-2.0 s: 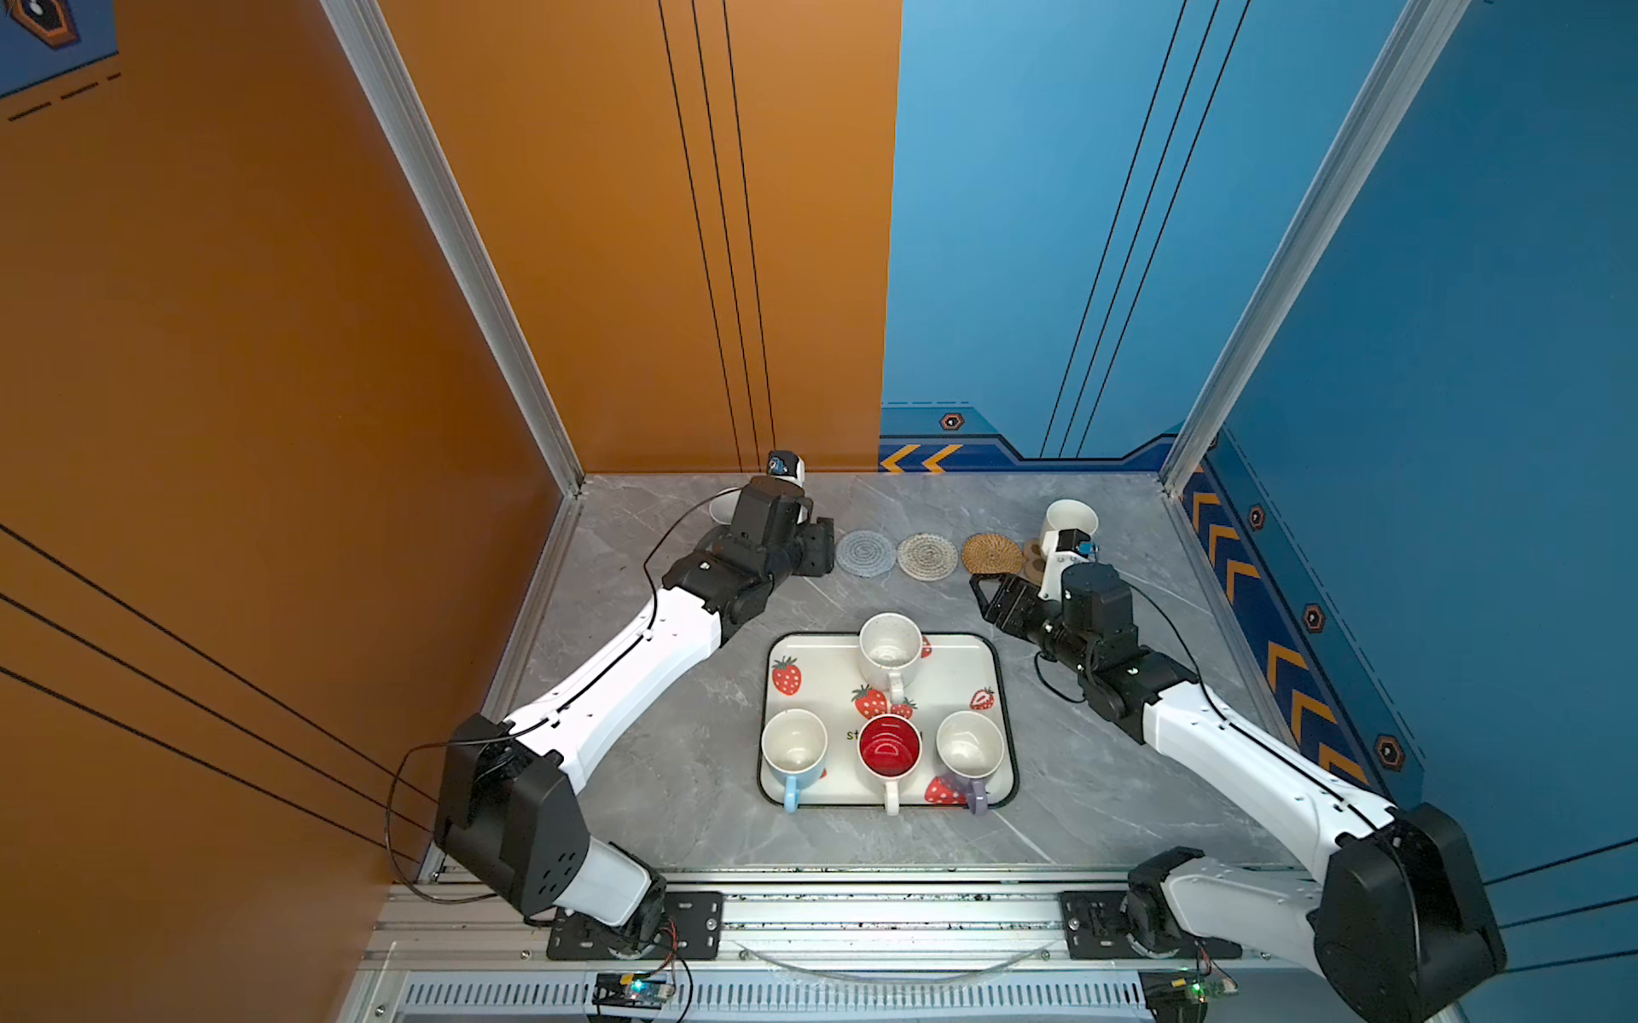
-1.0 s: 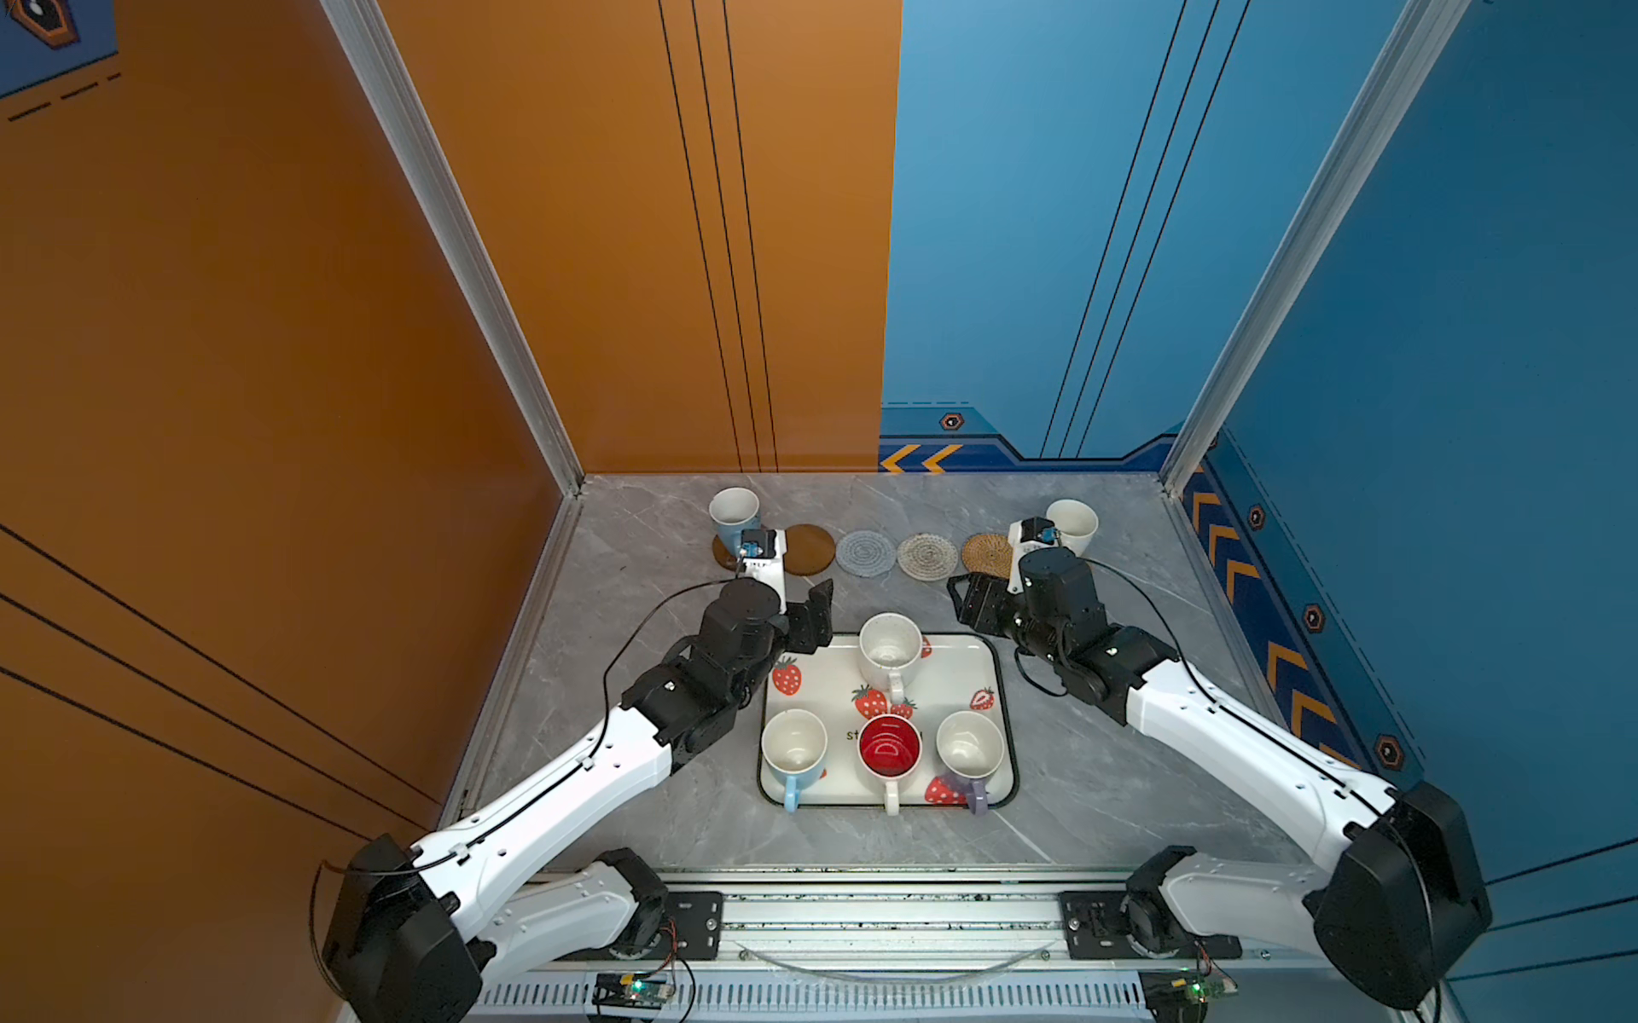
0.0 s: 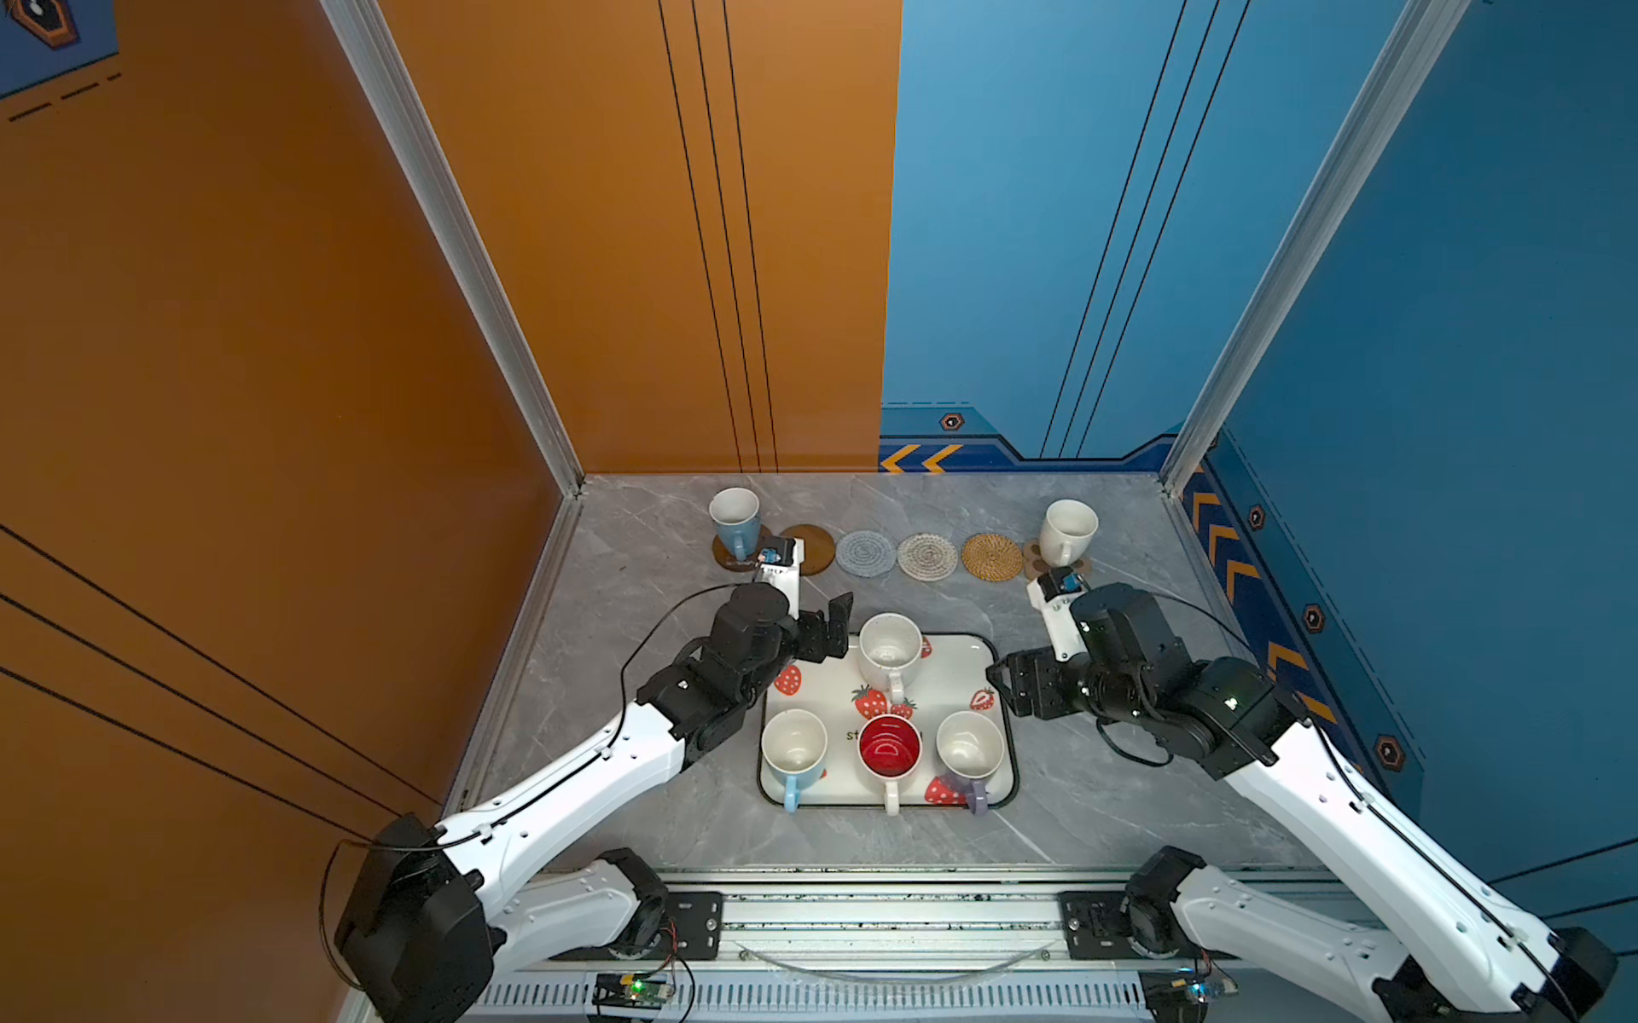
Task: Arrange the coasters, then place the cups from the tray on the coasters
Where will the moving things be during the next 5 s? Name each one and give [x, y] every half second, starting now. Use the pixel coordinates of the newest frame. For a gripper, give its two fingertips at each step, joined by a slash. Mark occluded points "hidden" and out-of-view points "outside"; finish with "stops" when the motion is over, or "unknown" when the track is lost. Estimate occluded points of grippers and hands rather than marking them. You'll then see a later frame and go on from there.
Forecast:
lavender mug: [970, 752] [970, 752] [970, 752] [970, 752] [970, 752] [970, 752] [970, 752] [970, 752] [967, 749] [966, 741] [968, 717]
robot's right gripper: [991, 674]/[1042, 663] [991, 777]/[1040, 764] [976, 807]/[1027, 795] [964, 793]/[1014, 787] [964, 802]/[1007, 795] [958, 798]/[991, 792] [961, 798]/[985, 794] [964, 797]/[977, 795] [965, 796]/[973, 794] [969, 793]/[977, 791] [971, 760]/[979, 759]

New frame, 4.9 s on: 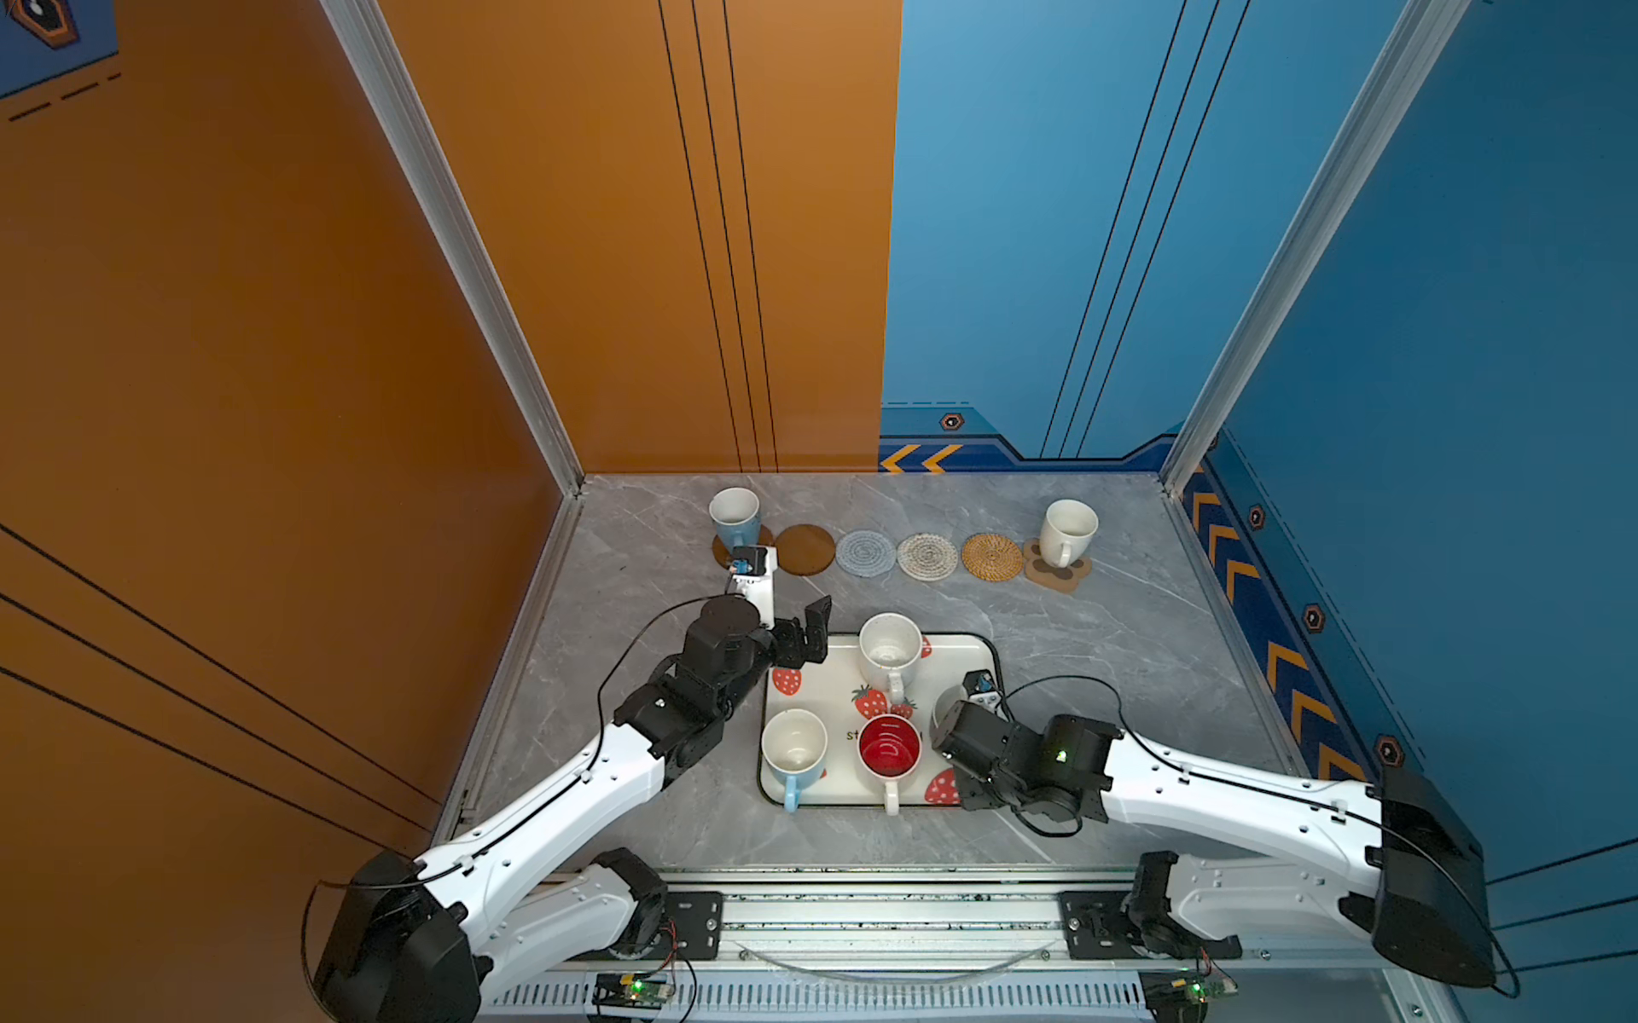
lavender mug: [965, 729] [981, 670] [996, 612] [1003, 550] [996, 522] [990, 517] [996, 527] stops
robot's right gripper: [970, 770]/[979, 768] [981, 717]/[990, 716] [1002, 658]/[1010, 658] [1003, 596]/[1011, 596] [993, 563]/[1000, 564] [988, 552]/[995, 552] [997, 558]/[1004, 558] stops

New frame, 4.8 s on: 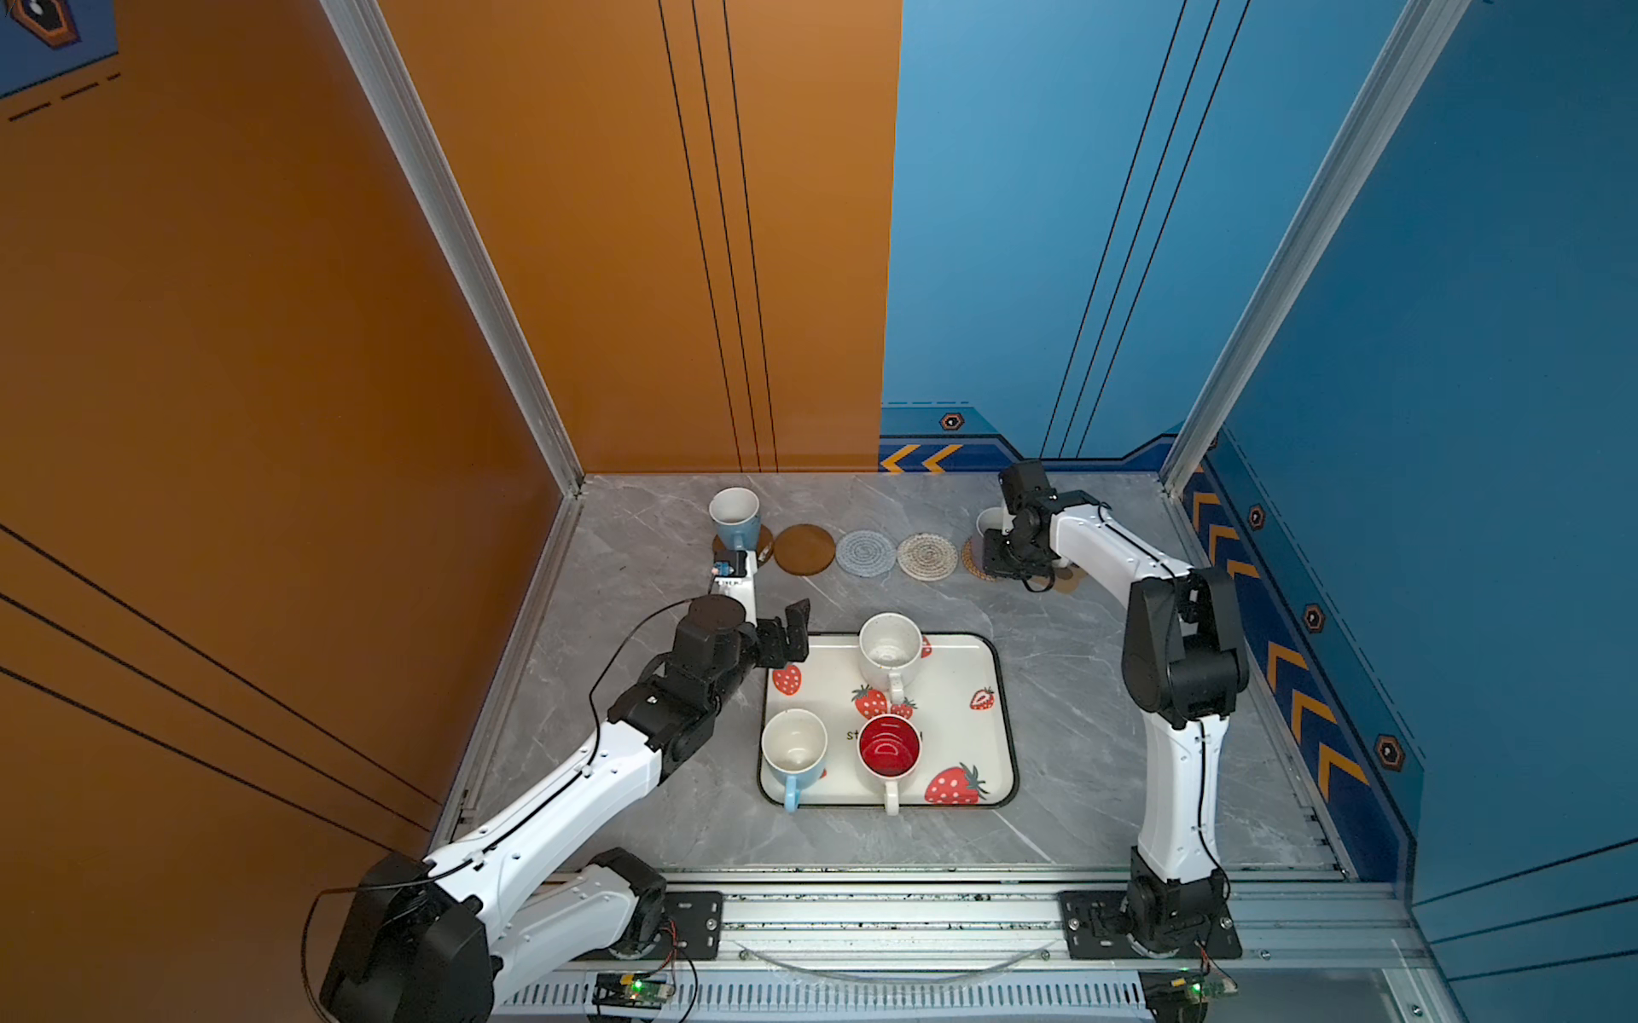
robot's left gripper: [743, 601]/[807, 604] [743, 601]/[806, 604] [743, 601]/[806, 604] [740, 601]/[804, 604] [730, 600]/[795, 603] [728, 605]/[793, 607] [737, 606]/[801, 608] [760, 602]/[825, 607] [797, 610]/[859, 623] [837, 641]/[892, 660] [855, 660]/[903, 677]
robot's right gripper: [996, 568]/[1002, 569] [996, 568]/[1002, 569] [995, 567]/[1004, 569] [984, 566]/[1015, 570] [993, 555]/[1033, 561] [956, 534]/[1004, 536] [933, 553]/[980, 555] [940, 548]/[987, 552] [960, 552]/[1005, 560] [981, 554]/[1026, 566] [989, 558]/[1032, 572]

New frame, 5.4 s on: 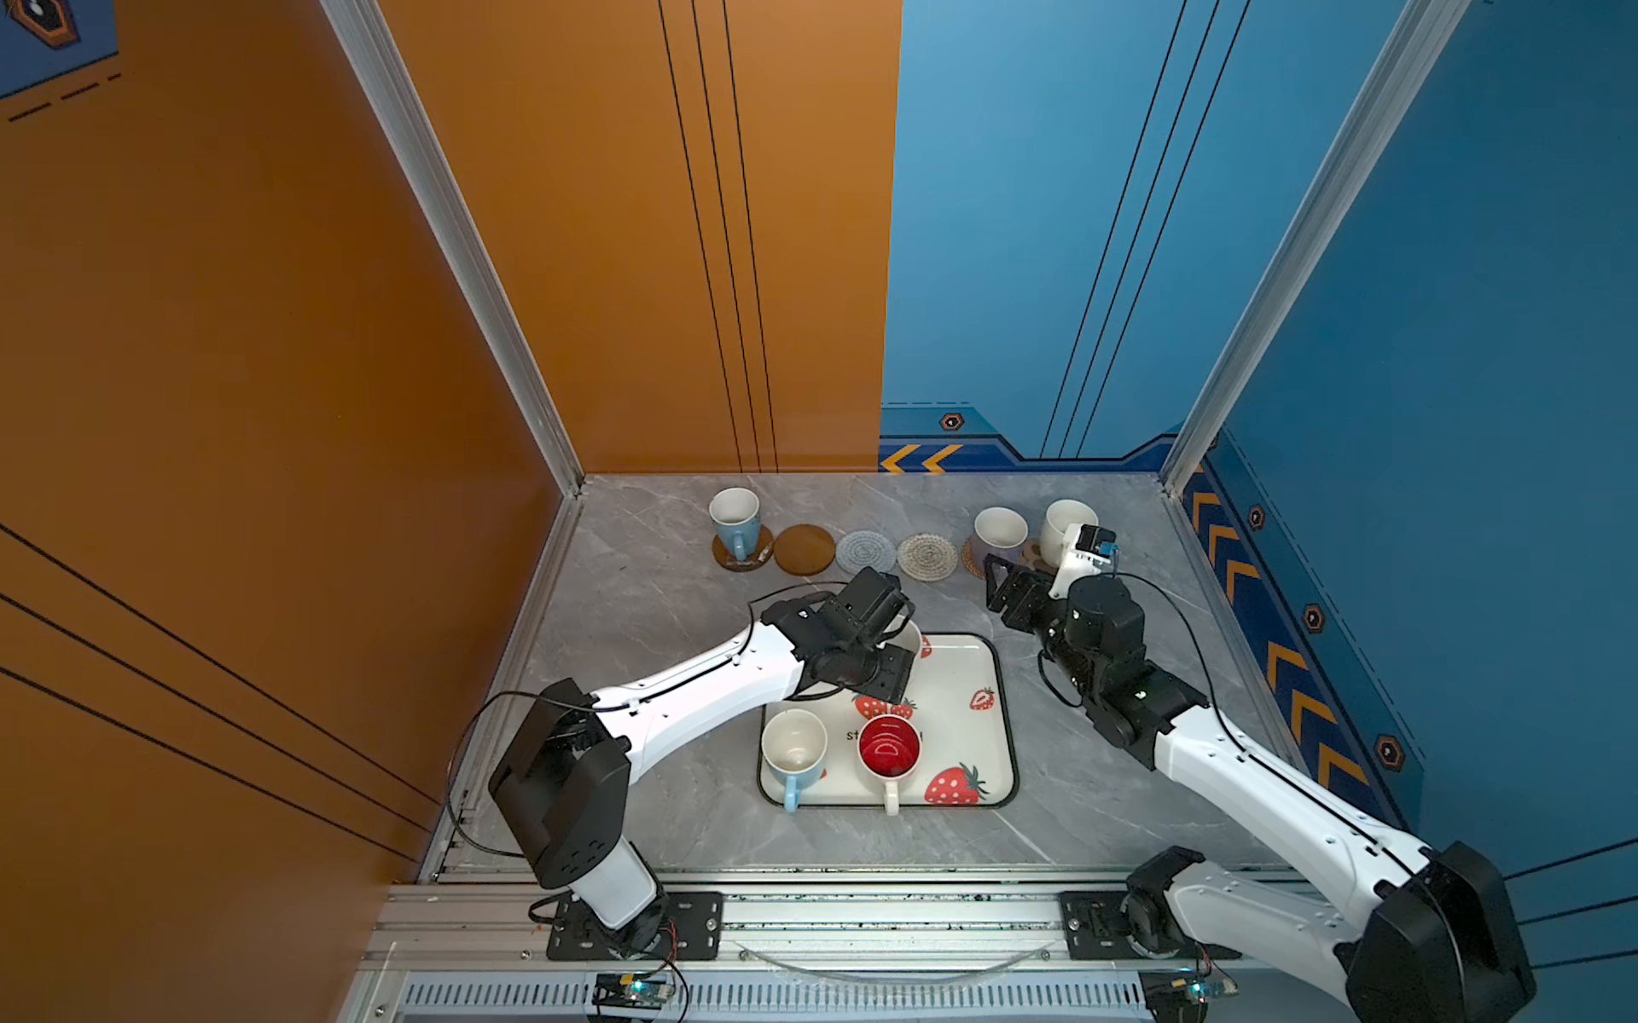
white mug: [891, 652] [891, 652] [891, 652] [891, 652] [891, 652] [891, 652] [891, 652] [891, 651] [889, 646] [884, 641] [871, 624]
robot's left gripper: [864, 666]/[908, 682] [872, 673]/[914, 687] [879, 679]/[914, 691] [882, 683]/[912, 693] [883, 683]/[904, 690] [879, 684]/[896, 690] [876, 684]/[887, 688] [873, 681]/[884, 685] [866, 680]/[878, 685] [863, 670]/[874, 674] [854, 658]/[866, 661]

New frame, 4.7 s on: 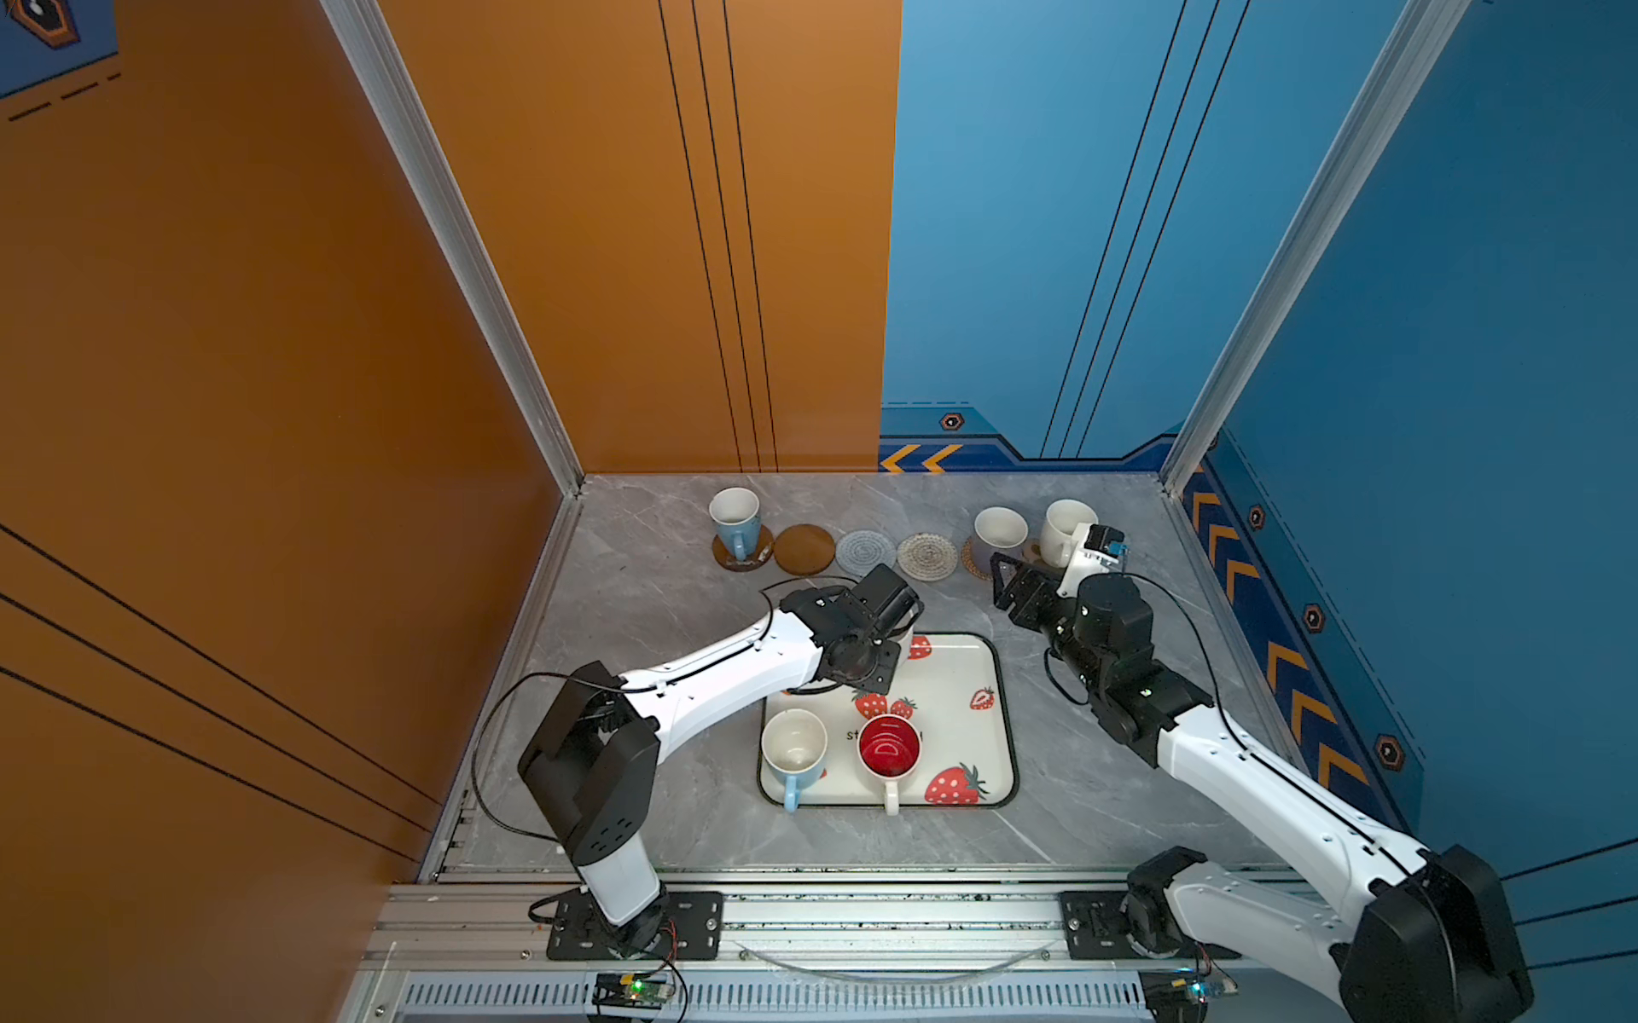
white mug: [880, 637] [862, 613] [841, 584] [824, 550] [816, 529] [811, 523] stops
robot's left gripper: [862, 665]/[873, 669] [844, 649]/[856, 652] [820, 626]/[832, 627] [806, 587]/[818, 588] [805, 562]/[816, 562] [806, 547]/[817, 547] [793, 554]/[803, 554] stops

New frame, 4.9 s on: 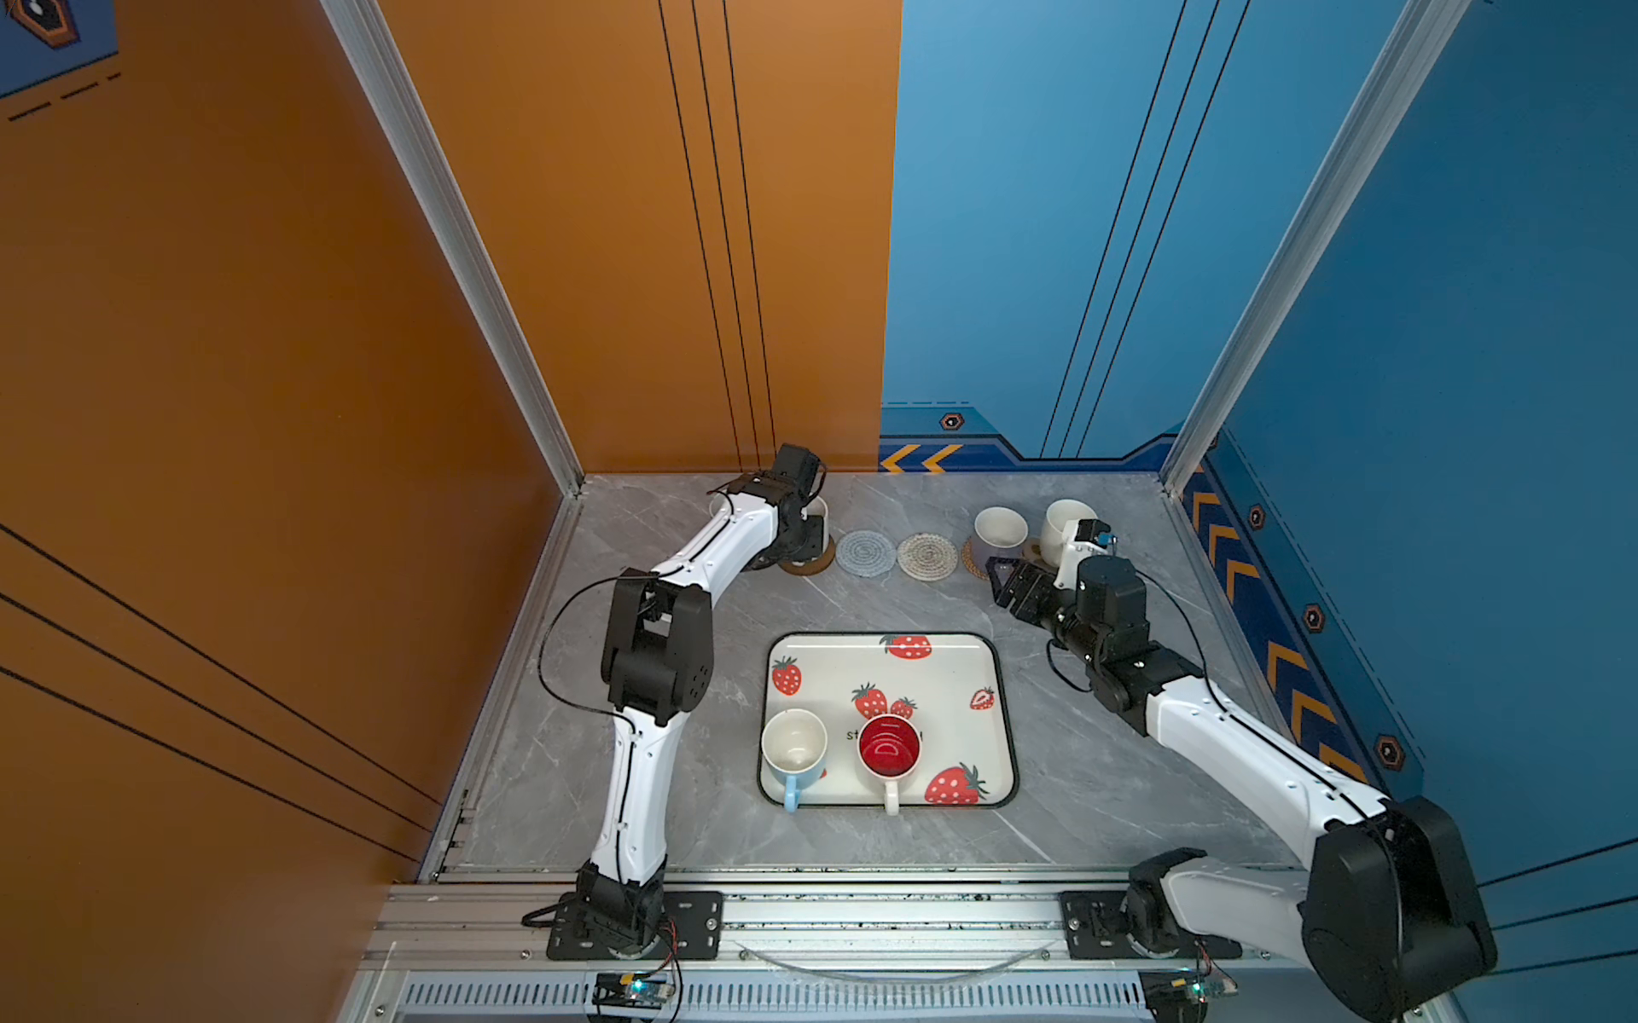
robot's left gripper: [792, 550]/[805, 551] [785, 545]/[814, 546] [787, 520]/[827, 523] [808, 528]/[860, 545] [764, 578]/[825, 594] [759, 593]/[825, 608] stops
robot's right gripper: [992, 563]/[1030, 579] [989, 563]/[1027, 578] [979, 562]/[1017, 576] [963, 567]/[1002, 579] [951, 568]/[994, 577] [932, 590]/[983, 583] [921, 692]/[971, 669] [912, 772]/[962, 746] [891, 808]/[938, 778] [875, 813]/[909, 793] [877, 810]/[899, 799]

